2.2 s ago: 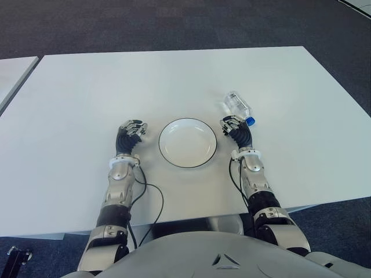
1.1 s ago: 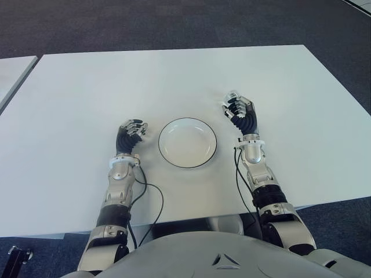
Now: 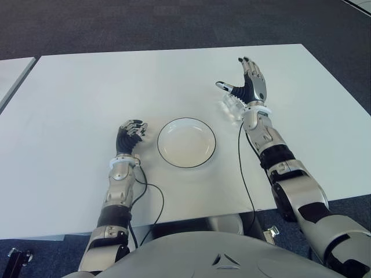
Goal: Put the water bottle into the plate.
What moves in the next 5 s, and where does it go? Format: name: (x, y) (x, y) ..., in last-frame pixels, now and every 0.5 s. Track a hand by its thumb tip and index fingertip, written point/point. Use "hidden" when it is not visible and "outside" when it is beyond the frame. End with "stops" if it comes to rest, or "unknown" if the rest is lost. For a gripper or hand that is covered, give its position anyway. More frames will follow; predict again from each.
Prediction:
clear water bottle with blue cap: (239, 108) (239, 108) (238, 110) (237, 114) (237, 115) (240, 115) (240, 115) (240, 114) (239, 114) (238, 110) (236, 101)
right robot hand: (216, 83)/(239, 59) (216, 93)/(236, 79) (216, 105)/(234, 93) (215, 112)/(233, 99) (216, 114)/(234, 100) (221, 114)/(240, 99) (224, 113)/(242, 102) (223, 111)/(242, 102) (223, 110)/(241, 101) (221, 107)/(240, 97) (219, 97)/(238, 86)

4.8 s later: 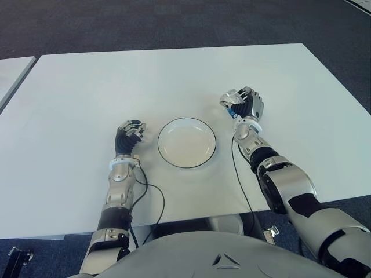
clear water bottle with blue cap: (237, 106) (234, 93) (224, 88) (207, 95) (189, 116) (185, 134) (190, 145) (192, 149) (194, 152) (194, 148) (195, 145)
right robot hand: (220, 103)/(239, 92) (216, 89)/(237, 76) (206, 89)/(224, 70) (190, 104)/(202, 78) (176, 129)/(178, 101) (172, 147)/(170, 120) (177, 161)/(169, 136) (180, 164)/(166, 135) (183, 166)/(163, 134) (177, 159)/(164, 123) (172, 151)/(164, 112)

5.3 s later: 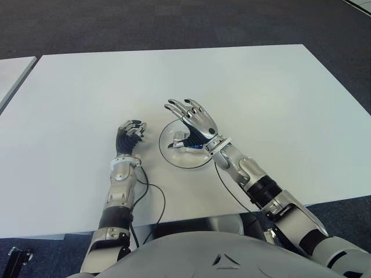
right robot hand: (168, 147)/(165, 105) (168, 145)/(169, 101) (169, 142)/(176, 96) (193, 118)/(222, 80) (217, 98)/(262, 70) (236, 99)/(265, 84) (234, 105)/(240, 96) (236, 110)/(235, 106) (233, 116)/(230, 114) (231, 117)/(226, 115) (230, 117)/(225, 115)

